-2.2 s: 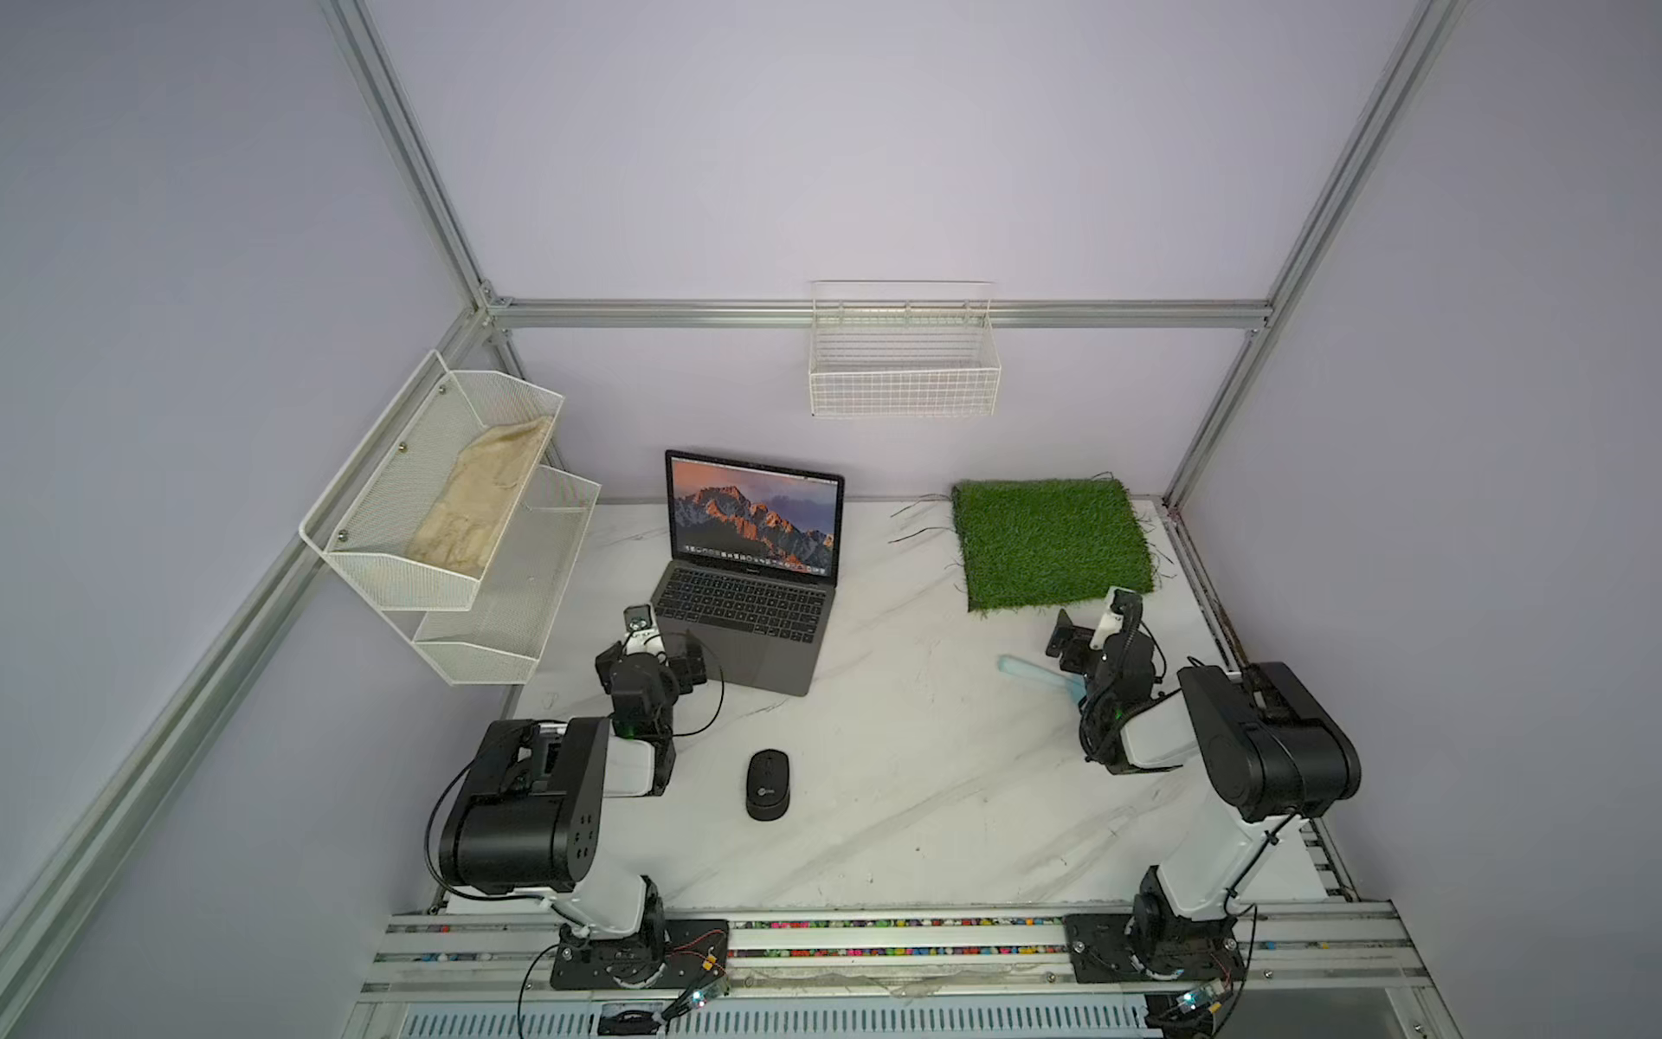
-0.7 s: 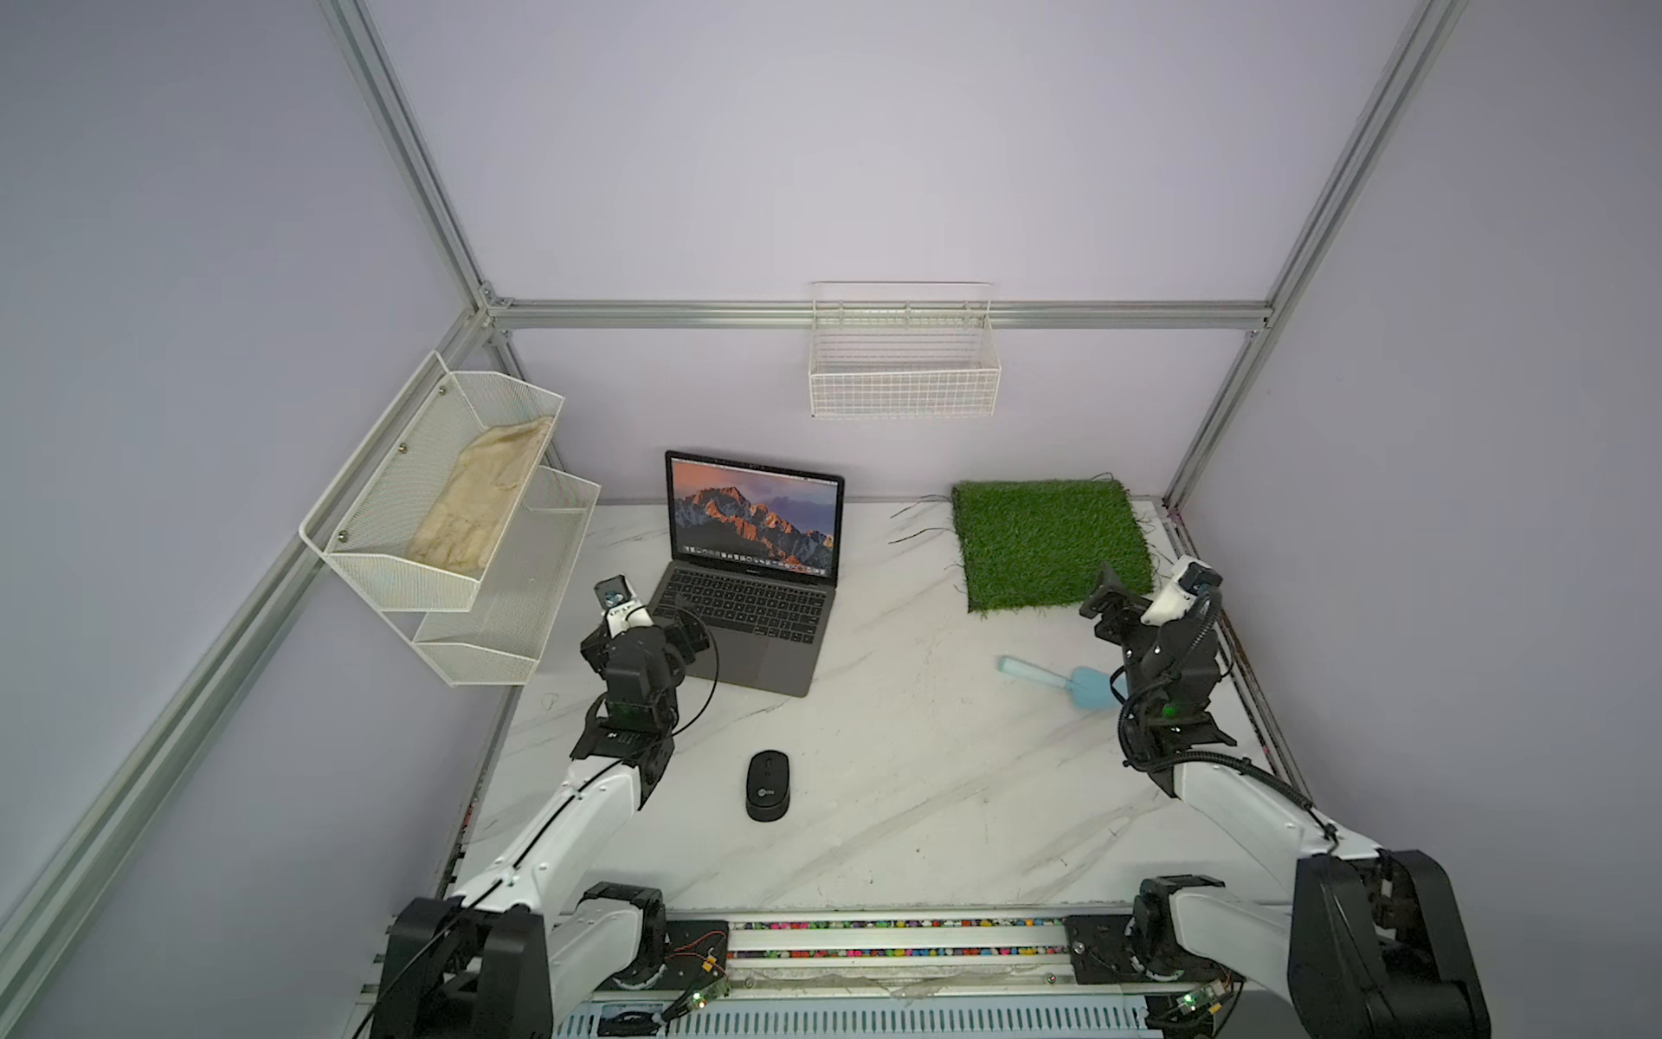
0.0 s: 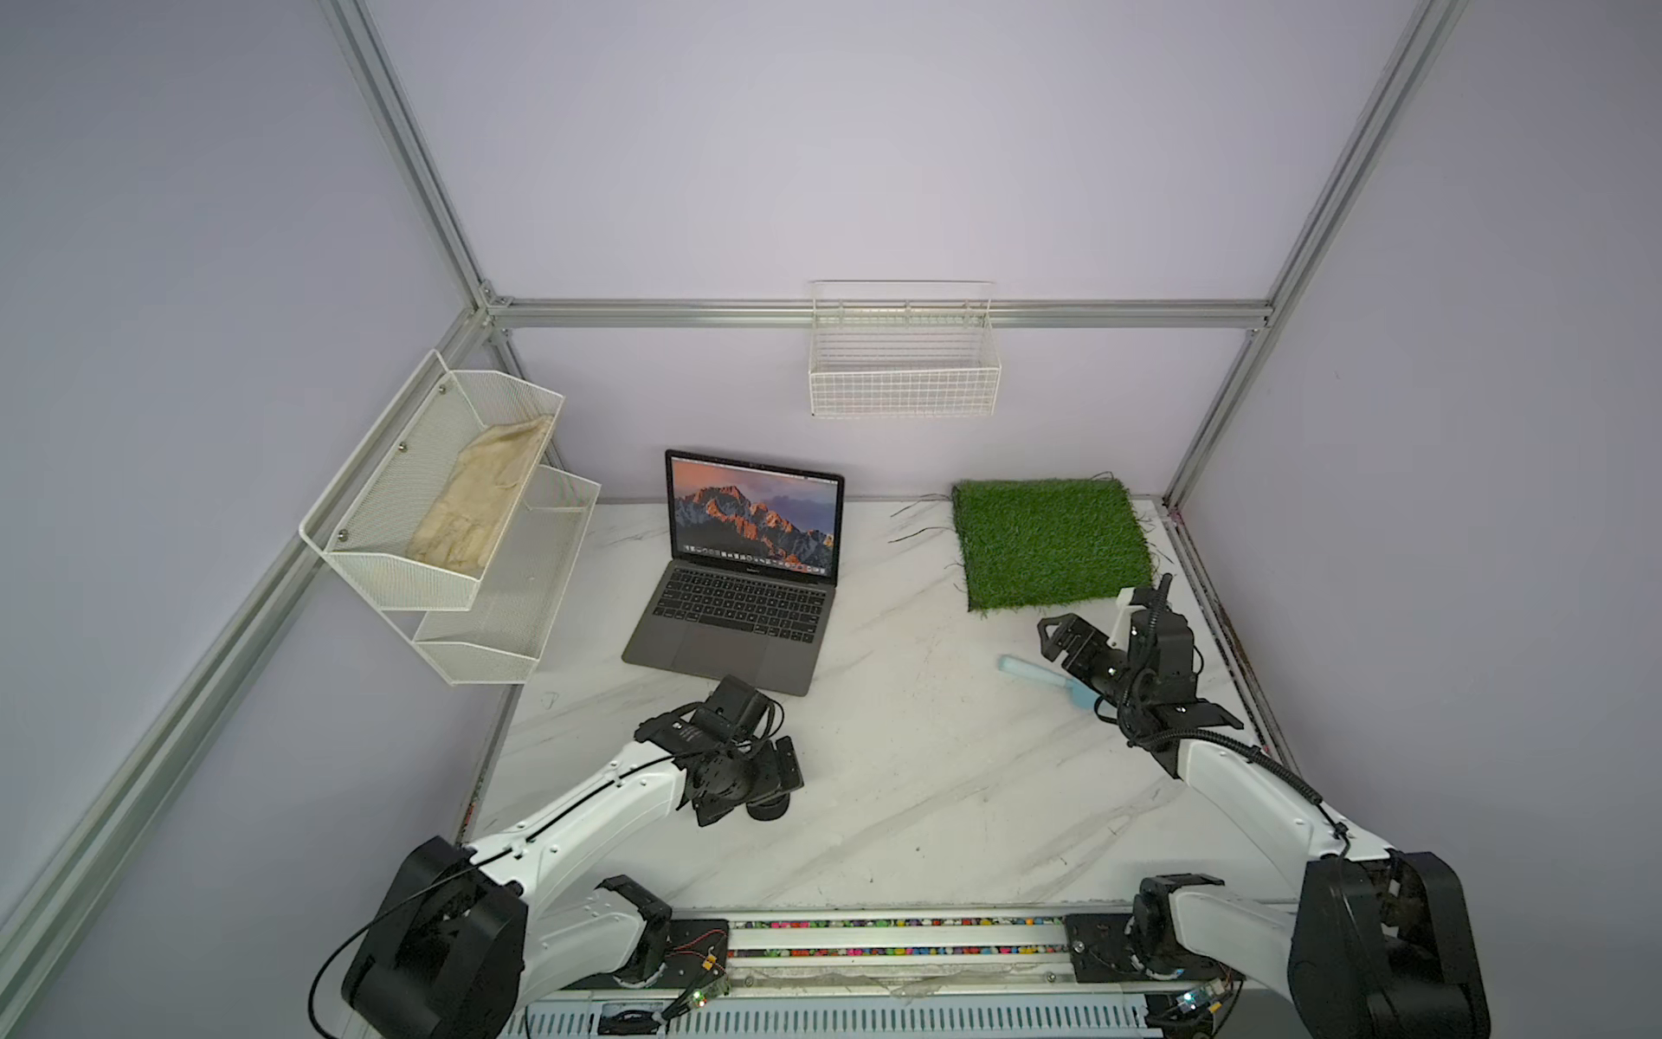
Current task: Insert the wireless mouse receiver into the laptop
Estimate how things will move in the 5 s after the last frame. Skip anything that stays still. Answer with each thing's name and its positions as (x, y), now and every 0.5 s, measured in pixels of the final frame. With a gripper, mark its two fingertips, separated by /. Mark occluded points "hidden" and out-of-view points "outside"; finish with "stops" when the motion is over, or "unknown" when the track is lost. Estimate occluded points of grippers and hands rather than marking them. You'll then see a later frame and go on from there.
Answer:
black wireless mouse: (769, 784) (839, 764) (821, 751) (820, 751) (818, 751) (823, 742) (859, 678) (896, 613) (883, 647) stops
robot's left gripper: (735, 805)/(798, 778) (833, 790)/(894, 778) (767, 714)/(830, 695) (659, 694)/(715, 654) (660, 692)/(715, 653) (673, 673)/(730, 644) (819, 587)/(868, 641) (873, 619)/(885, 663) (877, 625)/(885, 660) (877, 638)/(882, 662) (878, 643)/(881, 659)
robot's right gripper: (1043, 623)/(1085, 654) (1005, 640)/(1049, 661) (899, 713)/(935, 681) (844, 767)/(857, 706) (835, 776)/(836, 724) (827, 769)/(828, 731) (891, 643)/(905, 616) (896, 633)/(908, 608) (889, 666)/(897, 643) stops

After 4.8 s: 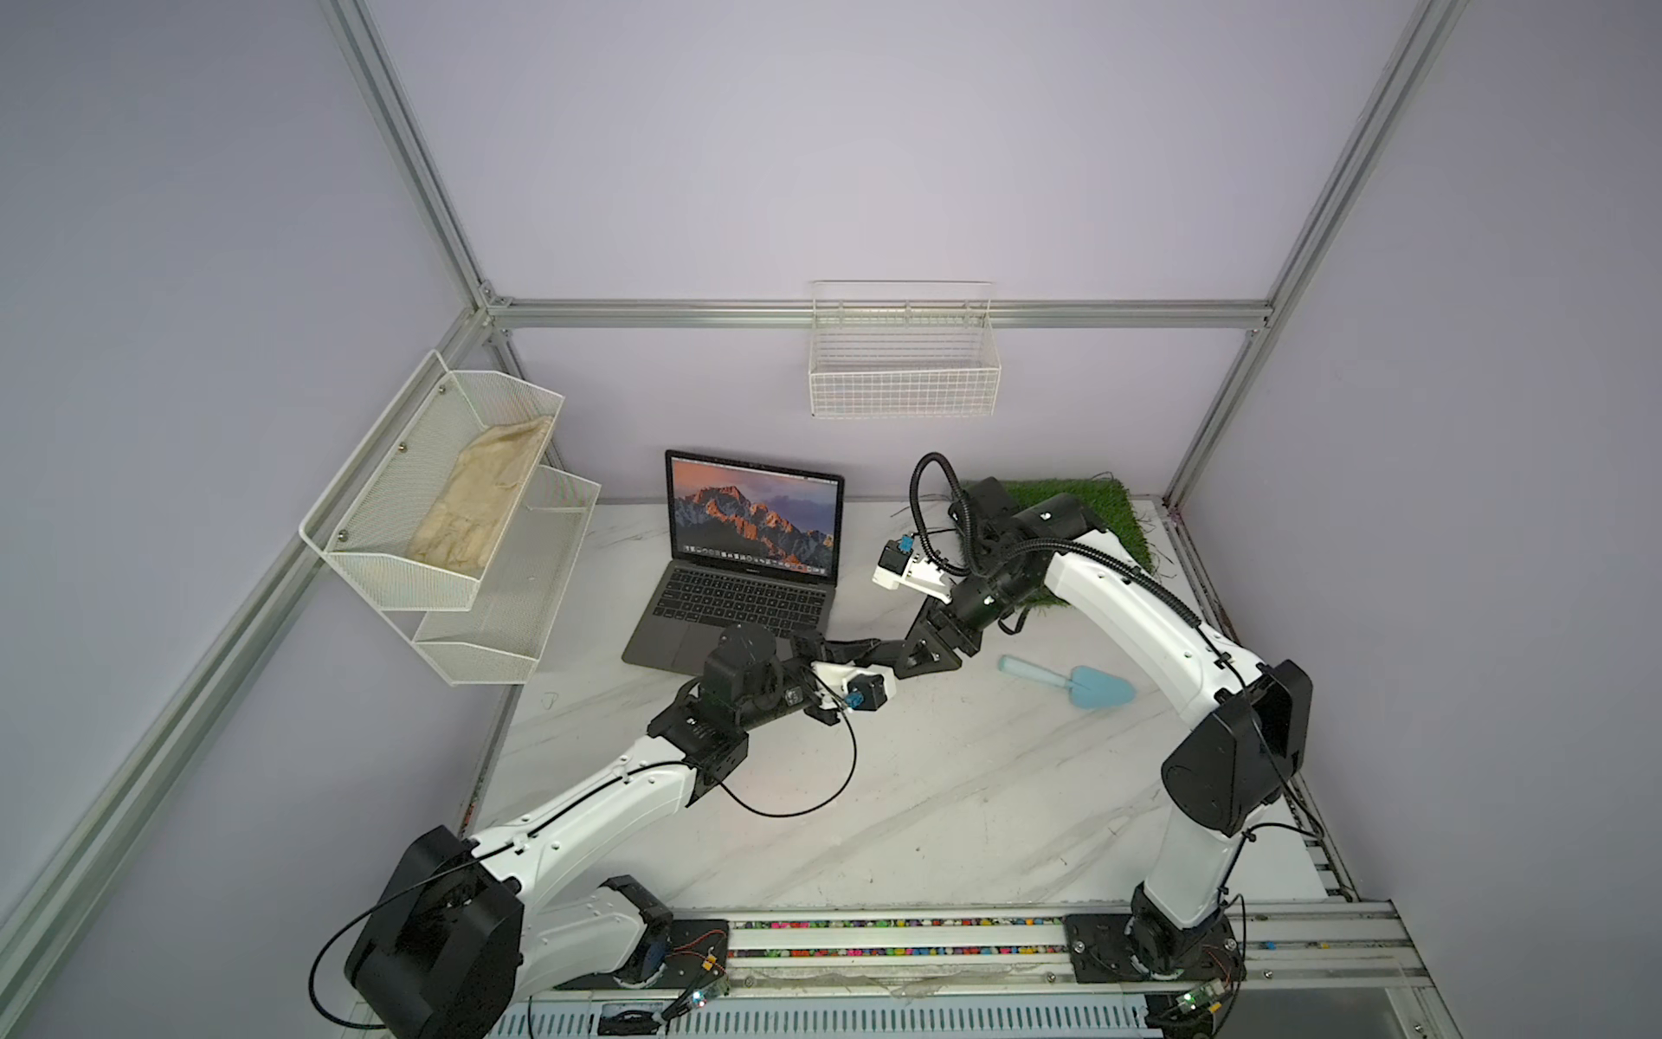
black wireless mouse: (875, 655) (873, 642) (873, 662) (877, 659) (880, 657) (878, 658) (876, 657) (856, 644) (839, 628) (832, 615) (841, 608)
black mouse battery cover: hidden hidden (893, 642) (898, 639) (901, 636) (902, 637) (906, 642) (913, 663) (963, 703) (991, 727) (990, 725)
robot's left gripper: (879, 645)/(882, 661) (863, 643)/(869, 655) (866, 681)/(871, 682) (870, 678)/(874, 680) (867, 675)/(871, 676) (864, 677)/(868, 679) (864, 675)/(868, 678) (851, 662)/(857, 663) (803, 628)/(814, 629) (827, 635)/(839, 637) (832, 627)/(844, 631)
robot's right gripper: (895, 672)/(903, 651) (892, 621)/(920, 592) (886, 660)/(912, 609) (886, 665)/(896, 635) (890, 656)/(896, 637) (894, 654)/(900, 638) (902, 651)/(905, 639) (907, 651)/(907, 650) (972, 676)/(973, 676) (982, 713)/(984, 713) (951, 679)/(984, 692)

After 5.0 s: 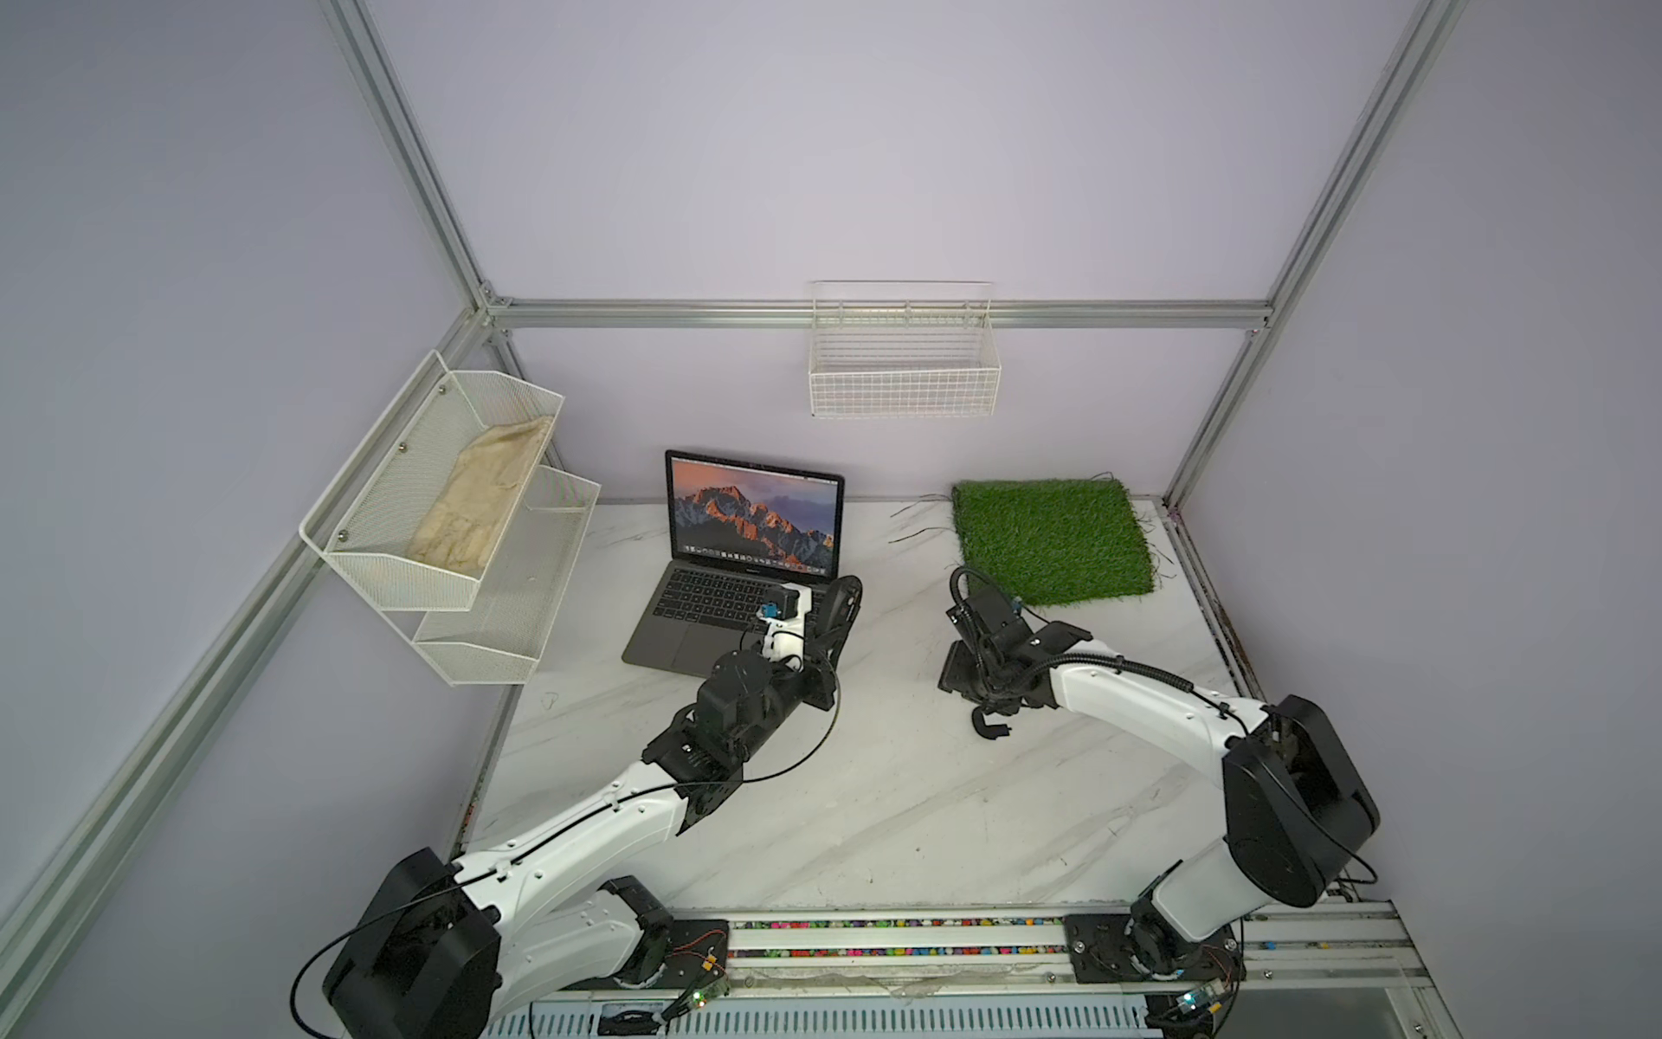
black wireless mouse: (841, 608) (873, 603) (870, 595) (872, 596) (877, 603) (875, 610) (872, 602) (860, 571) stops
robot's left gripper: (833, 626)/(845, 630) (862, 613)/(875, 620) (864, 605)/(877, 613) (853, 598)/(897, 626) (863, 607)/(895, 629) (864, 608)/(886, 622) (860, 598)/(877, 608) (849, 572)/(865, 579) stops
robot's right gripper: (945, 673)/(983, 688) (893, 544)/(921, 561) (862, 582)/(887, 581) (857, 588)/(879, 581) (857, 604)/(881, 585) (855, 613)/(879, 591) (860, 596)/(887, 582) (903, 544)/(910, 559) (902, 551)/(902, 563) (889, 551)/(889, 563) (882, 555)/(883, 566)

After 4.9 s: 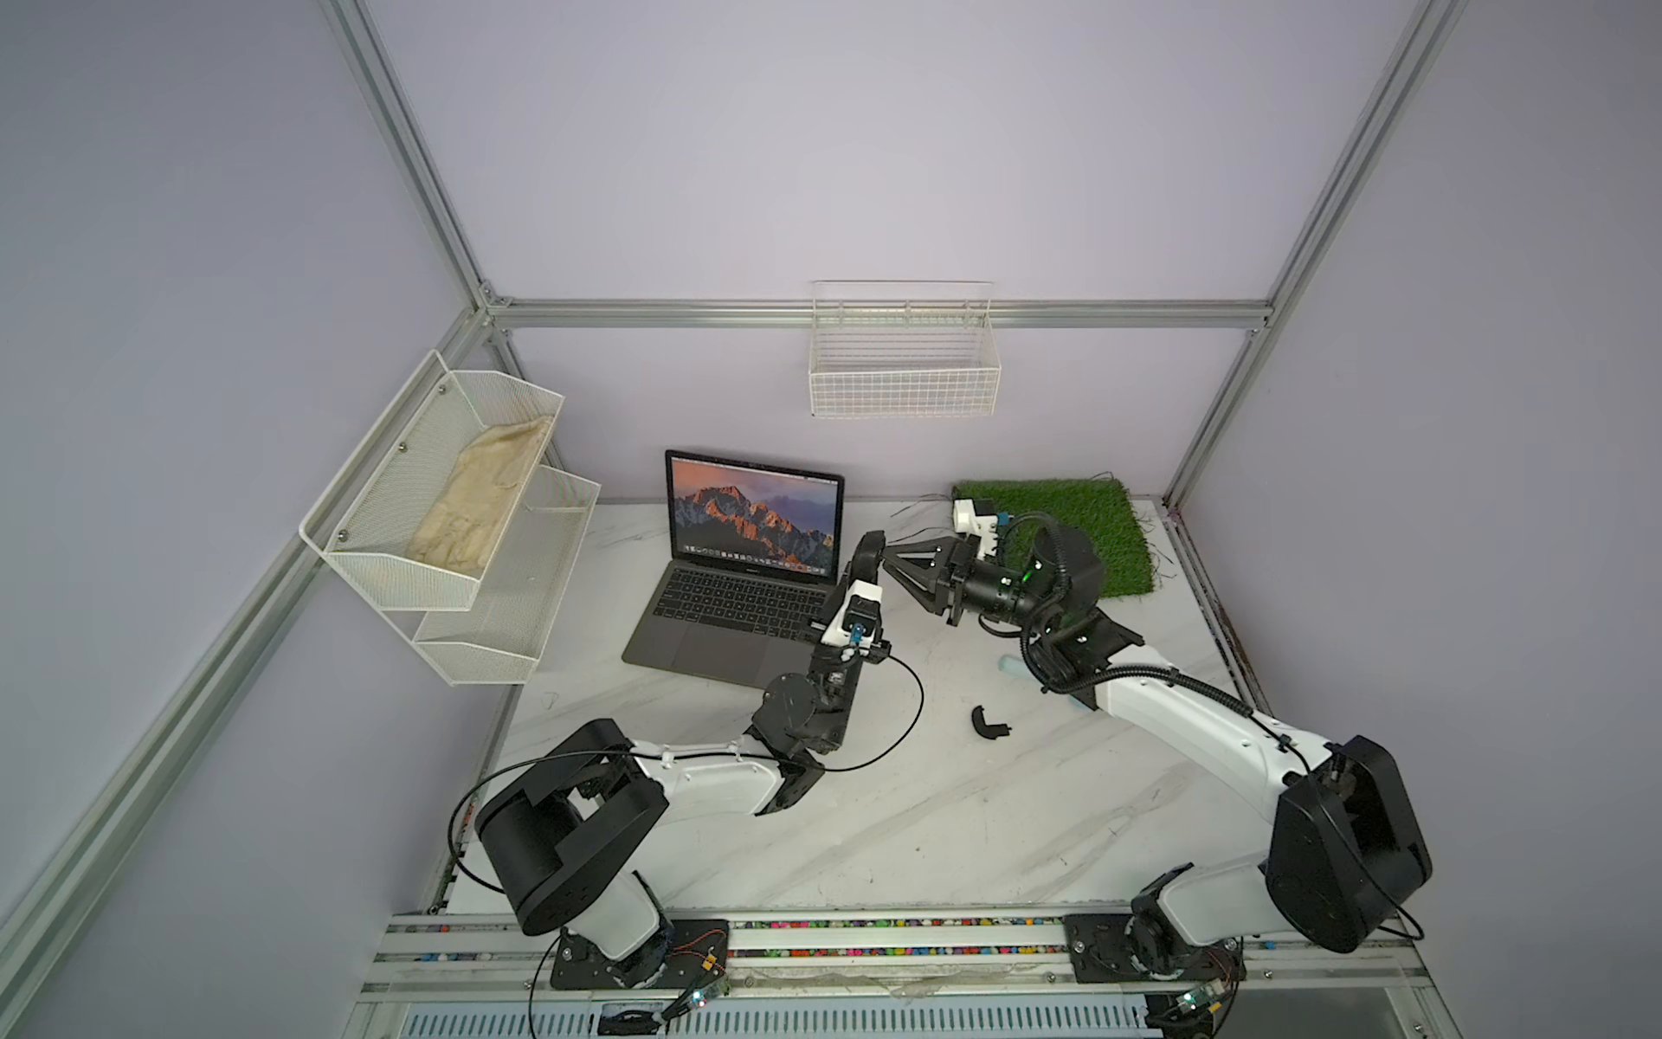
robot's right gripper: (884, 554)/(884, 565) (883, 552)/(883, 562) (889, 559)/(890, 565) (905, 570)/(907, 582) (912, 552)/(911, 569) (904, 560)/(902, 574) (896, 562)/(895, 575) (900, 568)/(900, 578) (910, 585)/(912, 595) (911, 550)/(907, 567) (894, 555)/(890, 572)

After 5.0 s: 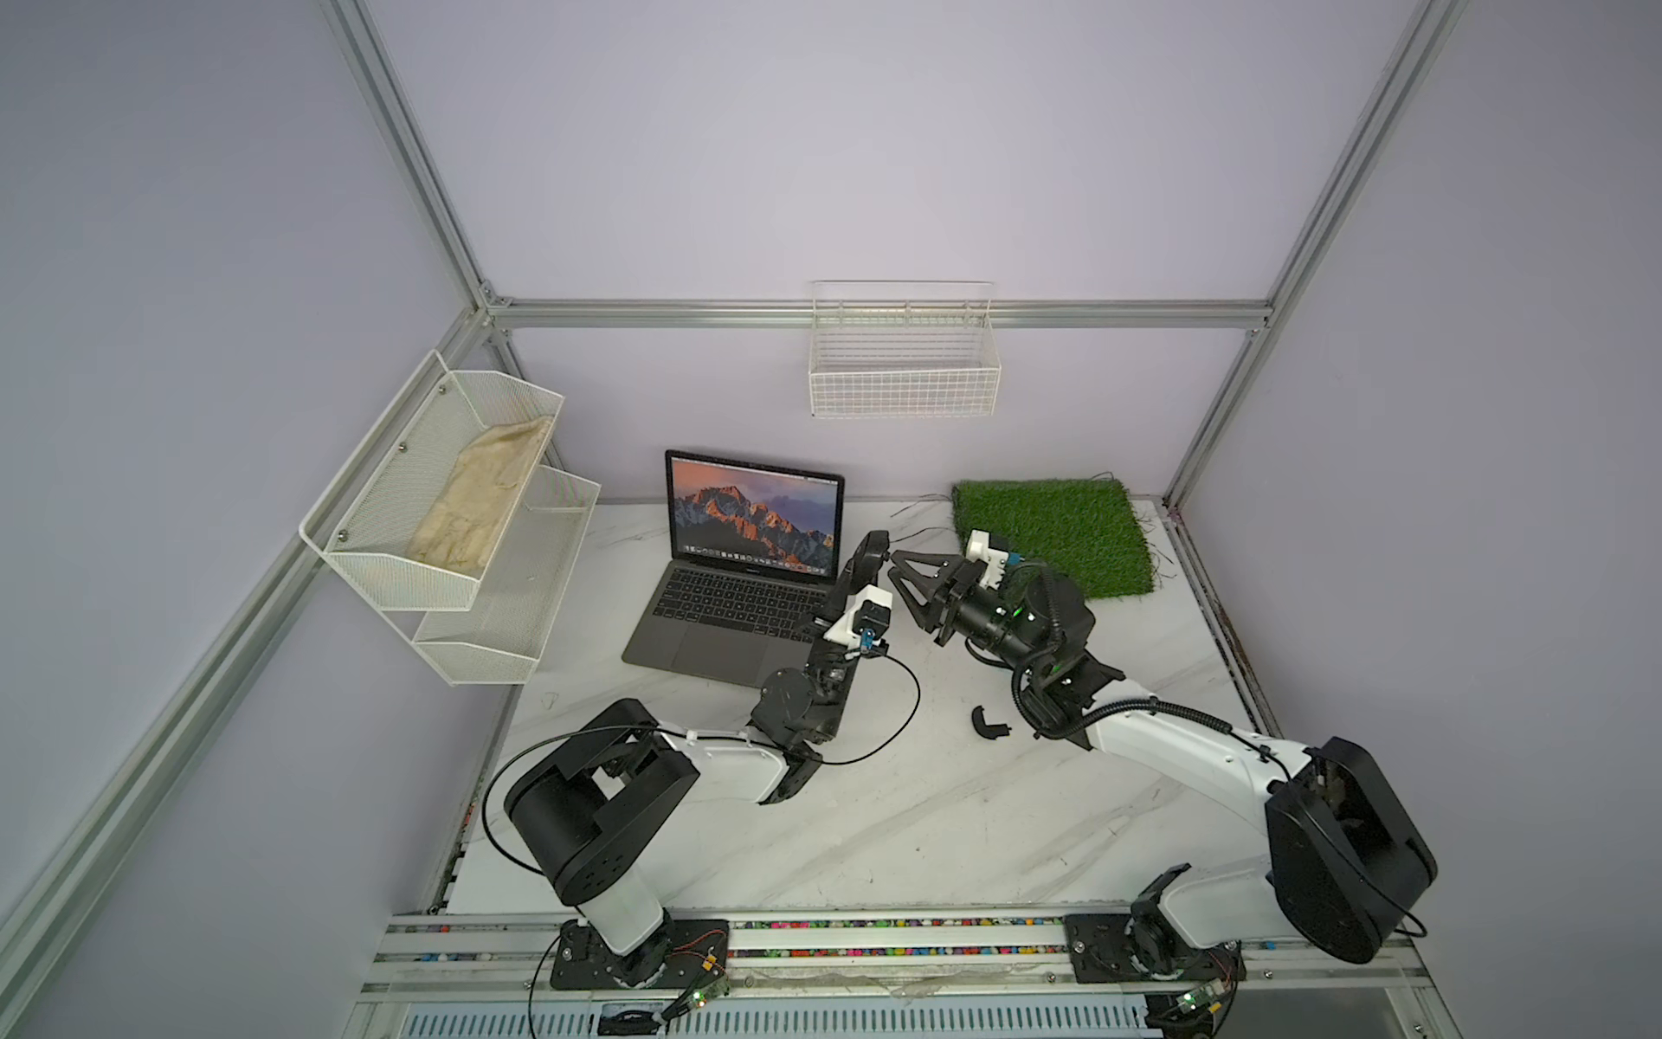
black wireless mouse: (867, 561) (867, 561) (870, 561) (870, 561) (870, 559) (859, 549) (854, 591) (885, 700) (877, 768) (870, 790) (872, 792)
tiny USB receiver: (880, 553) (880, 553) (883, 553) (883, 553) (883, 551) (889, 551) (933, 602) (964, 653) (969, 664) (971, 659) (971, 643)
robot's left gripper: (856, 561)/(873, 568) (858, 562)/(874, 568) (861, 563)/(877, 570) (863, 564)/(879, 571) (859, 562)/(875, 569) (843, 550)/(860, 555) (835, 584)/(849, 591) (897, 694)/(899, 709) (884, 764)/(876, 780) (853, 769)/(833, 839) (752, 596)/(815, 602)
robot's right gripper: (894, 555)/(890, 572) (892, 552)/(888, 566) (891, 553)/(888, 562) (891, 552)/(889, 559) (889, 550)/(888, 554) (896, 556)/(895, 558) (945, 602)/(944, 605) (976, 657)/(977, 660) (978, 666)/(979, 668) (980, 659)/(981, 661) (979, 637)/(980, 639)

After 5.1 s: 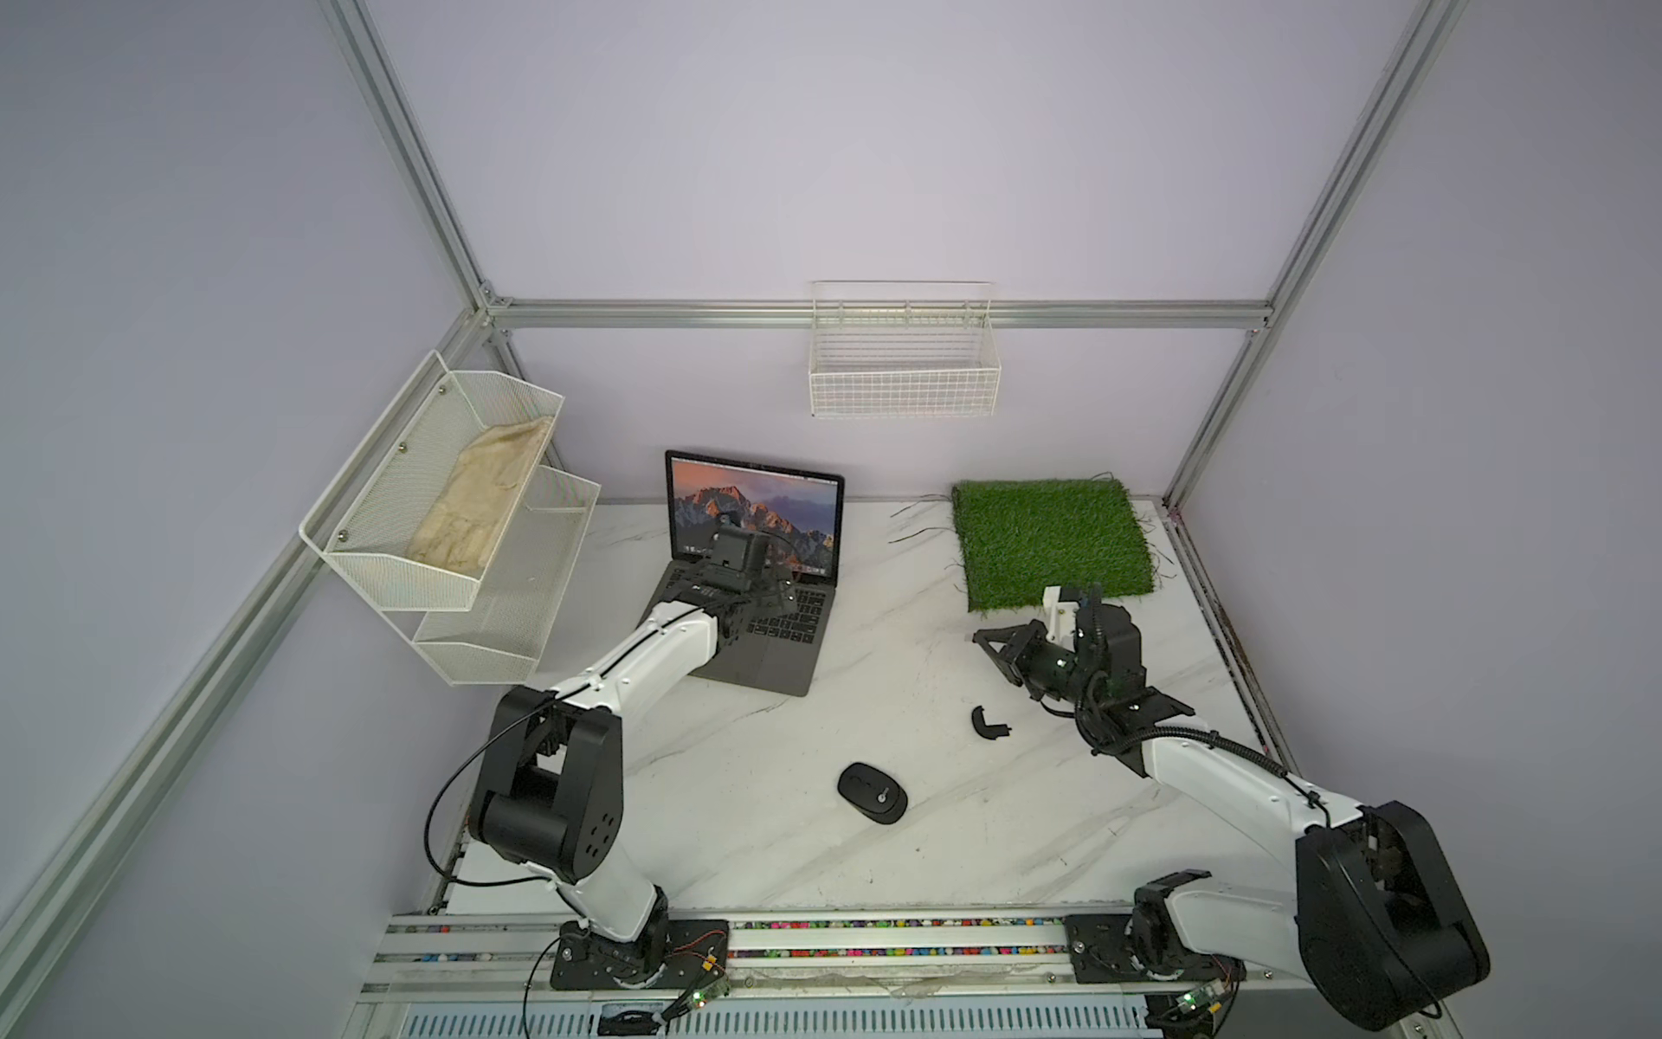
open gray laptop: (743, 574) (743, 574) (743, 574) (782, 579) (845, 611) stops
tiny USB receiver: (971, 639) (971, 639) (974, 642) (969, 657) (959, 691) (932, 701) (937, 697) (940, 699) (940, 699) (940, 699) hidden
robot's left gripper: (716, 594)/(778, 582) (651, 610)/(689, 570) (656, 571)/(690, 535) (717, 557)/(750, 535) (778, 576)/(811, 559) (696, 565)/(741, 540) (687, 600)/(734, 572) (687, 604)/(734, 575) (661, 608)/(710, 574) (643, 622)/(691, 584) (646, 621)/(694, 583)
robot's right gripper: (979, 635)/(980, 637) (979, 636)/(981, 638) (983, 638)/(984, 640) (976, 655)/(977, 656) (967, 689)/(968, 691) (939, 699)/(941, 701) (946, 692)/(947, 694) (941, 691)/(959, 704) (919, 665)/(941, 653) (941, 710)/(954, 694) (941, 710)/(951, 698)

